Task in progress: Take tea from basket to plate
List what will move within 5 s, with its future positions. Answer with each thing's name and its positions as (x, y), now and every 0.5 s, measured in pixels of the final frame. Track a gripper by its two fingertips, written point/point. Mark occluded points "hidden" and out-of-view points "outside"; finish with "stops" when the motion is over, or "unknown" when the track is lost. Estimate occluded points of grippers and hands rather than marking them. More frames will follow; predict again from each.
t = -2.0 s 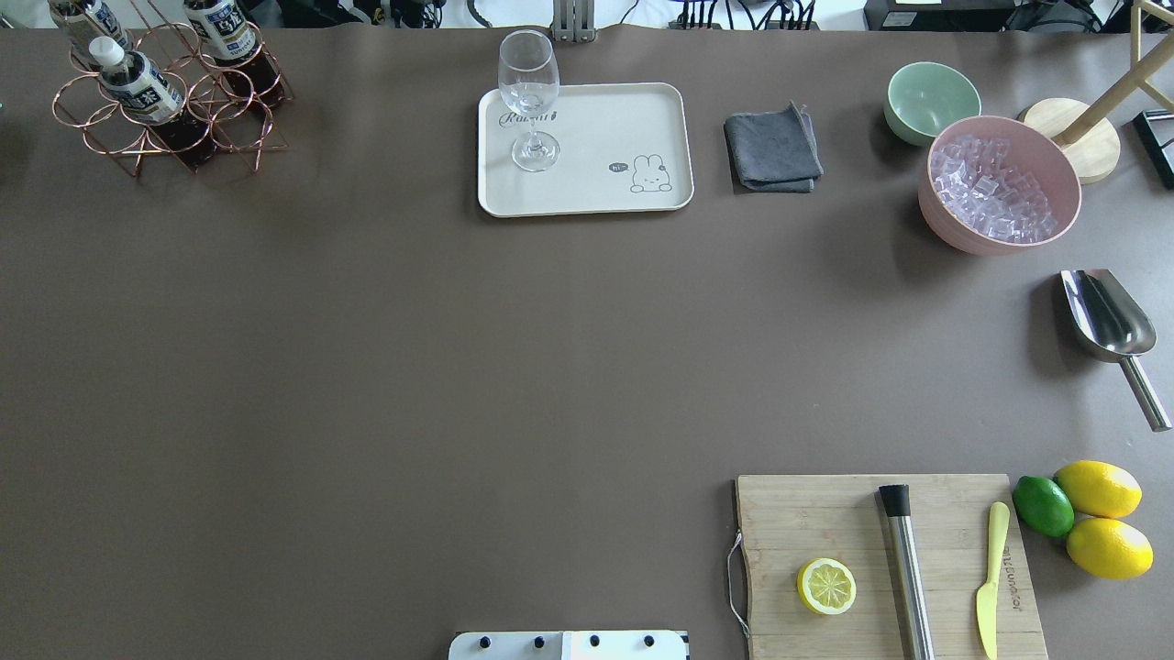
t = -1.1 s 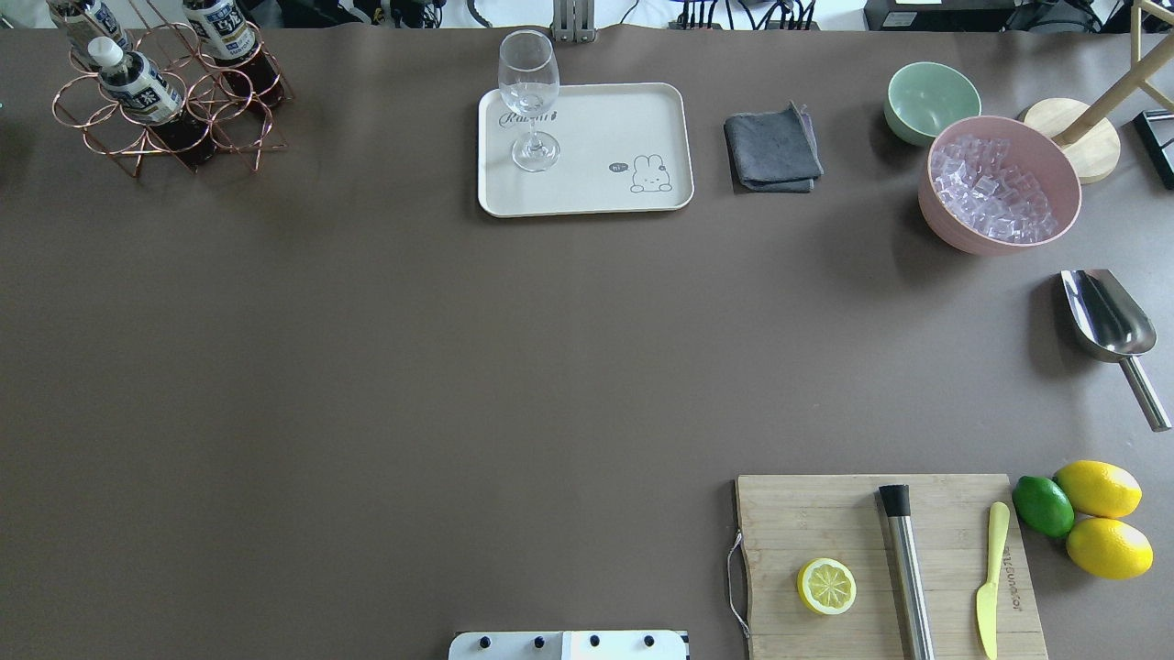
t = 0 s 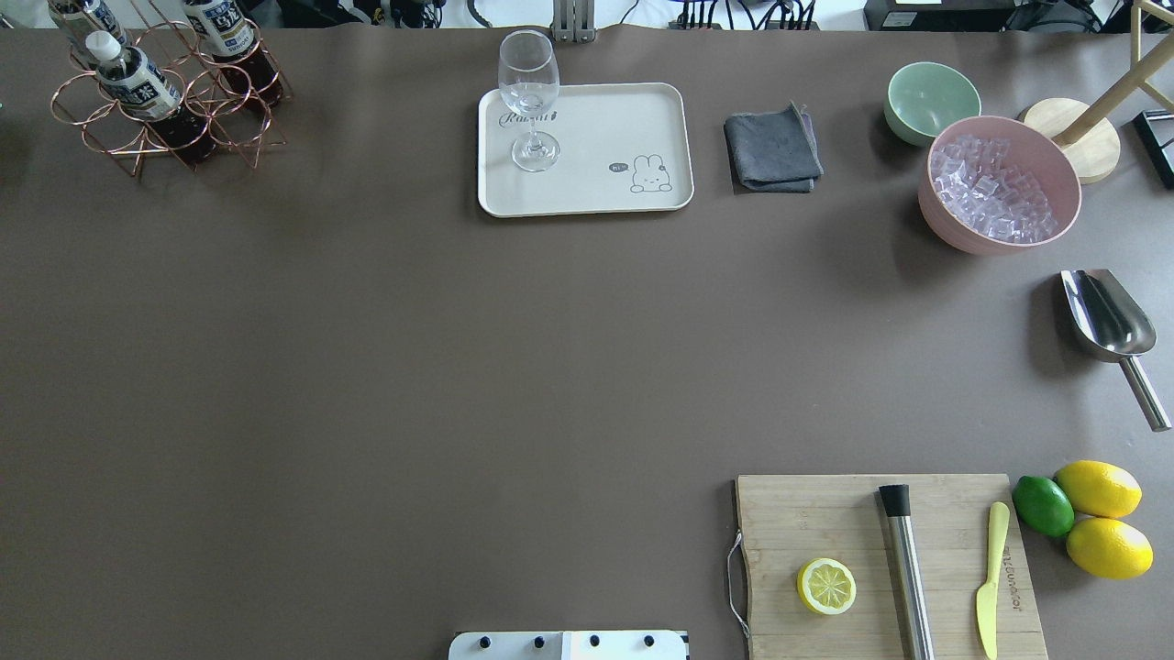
copper wire basket: (165, 94) (143, 73) (148, 65) (113, 116) (103, 190) (259, 255) (419, 318) (520, 353) (545, 384) (586, 402) (579, 399)
white-capped tea bottle: (231, 40) (218, 28) (228, 13) (183, 61) (169, 121) (334, 193) (503, 263) (597, 295) (627, 332) (663, 347) (656, 343)
white-capped tea bottle: (152, 99) (130, 72) (134, 60) (86, 115) (79, 195) (246, 267) (417, 336) (517, 371) (545, 403) (583, 426) (578, 422)
white-capped tea bottle: (101, 40) (80, 27) (85, 18) (27, 63) (8, 135) (172, 199) (340, 261) (441, 296) (466, 329) (504, 352) (497, 347)
left gripper: outside outside outside outside outside outside (355, 192)/(362, 170) (467, 238)/(472, 216) (526, 287)/(531, 265) (553, 304)/(556, 282) (563, 309)/(567, 287)

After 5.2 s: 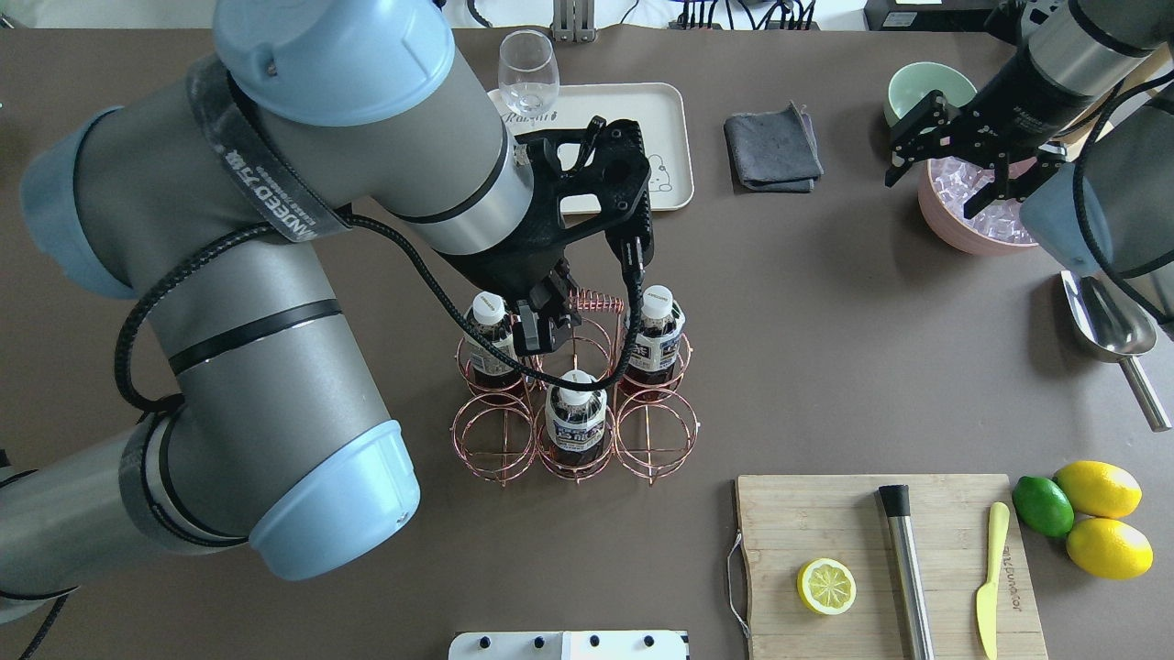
copper wire basket: (576, 398) (576, 397) (575, 395) (574, 394) (574, 394) (573, 394) (575, 391) (575, 390) (575, 389) (574, 387) (561, 321)
white-capped tea bottle: (653, 341) (653, 340) (651, 337) (649, 336) (648, 338) (646, 341) (652, 329) (657, 260) (662, 179) (667, 106) (661, 107)
white-capped tea bottle: (576, 420) (576, 417) (575, 414) (574, 413) (574, 414) (573, 414) (575, 413) (575, 411) (575, 410) (574, 408) (559, 343)
white-capped tea bottle: (493, 345) (493, 342) (493, 339) (492, 338) (492, 339) (492, 339) (490, 339) (489, 339) (489, 339) (488, 338) (476, 282)
left gripper: (569, 312)/(572, 290) (566, 307)/(570, 285) (562, 301)/(566, 279) (560, 298)/(563, 276) (560, 300)/(563, 278) (560, 301)/(563, 279) (560, 301)/(563, 279) (558, 298)/(562, 276) (557, 296)/(561, 274) (555, 291)/(559, 269) (512, 225)/(516, 203)
right gripper: (888, 183)/(967, 214) (783, 204)/(861, 246) (684, 230)/(760, 276) (636, 260)/(705, 300) (635, 287)/(684, 310) (635, 304)/(670, 317) (641, 289)/(676, 304) (648, 210)/(682, 224) (654, 116)/(689, 128) (661, 33)/(696, 44) (650, 45)/(684, 55)

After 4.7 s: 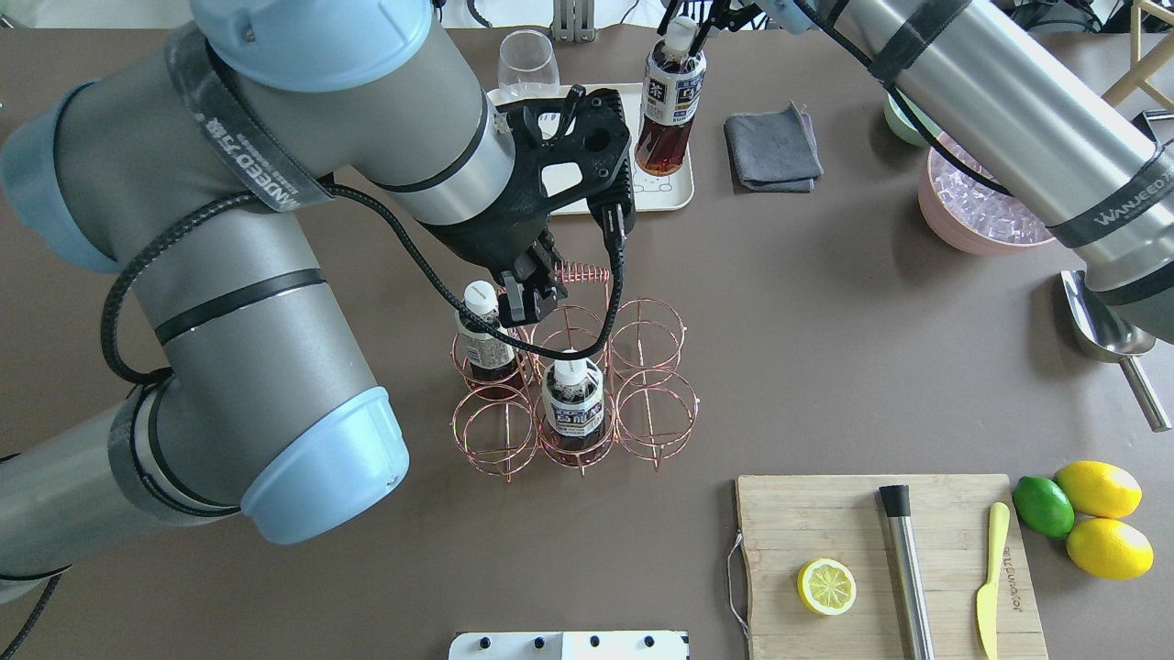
copper wire basket: (574, 381) (552, 277) (433, 242) (276, 178) (123, 181) (41, 113) (71, 106) (87, 98) (106, 88) (137, 70) (134, 75)
white-capped tea bottle: (670, 103) (654, 110) (631, 120) stops
white-capped tea bottle: (574, 403) (549, 299) (427, 269) (264, 201) (86, 189) (13, 129) (37, 113) (58, 100) (83, 87) (117, 76) (112, 78)
white-capped tea bottle: (486, 335) (469, 242) (344, 204) (183, 136) hidden hidden hidden hidden (41, 37) (86, 23) (80, 30)
left gripper: (552, 284)/(556, 262) (482, 182)/(488, 160) (329, 106)/(335, 84) (94, 31)/(101, 9) outside outside outside outside outside outside outside
right gripper: (662, 35)/(697, 46) (642, 52)/(675, 61) (617, 67)/(653, 78) (608, 63)/(669, 81) (616, 22)/(694, 51) (756, 56)/(838, 76) (978, 160)/(1058, 158) outside outside outside outside

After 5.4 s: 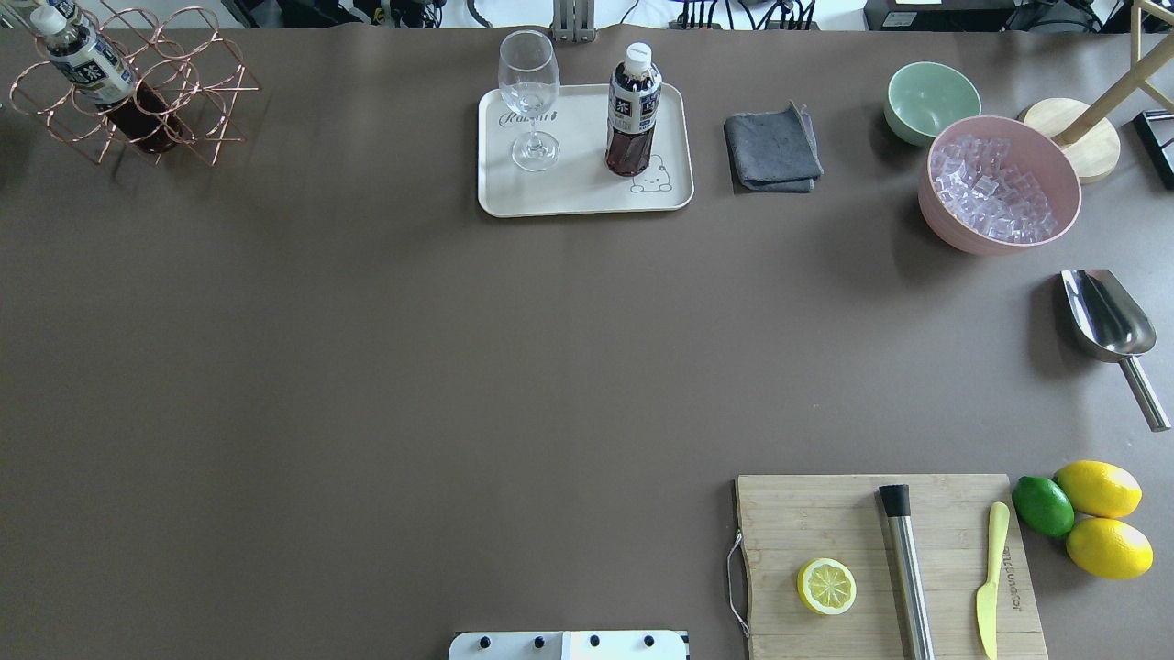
copper wire basket: (132, 79) (143, 77) (148, 84) (145, 100) stops
white-capped tea bottle: (108, 81) (120, 81) (127, 87) (127, 100) stops

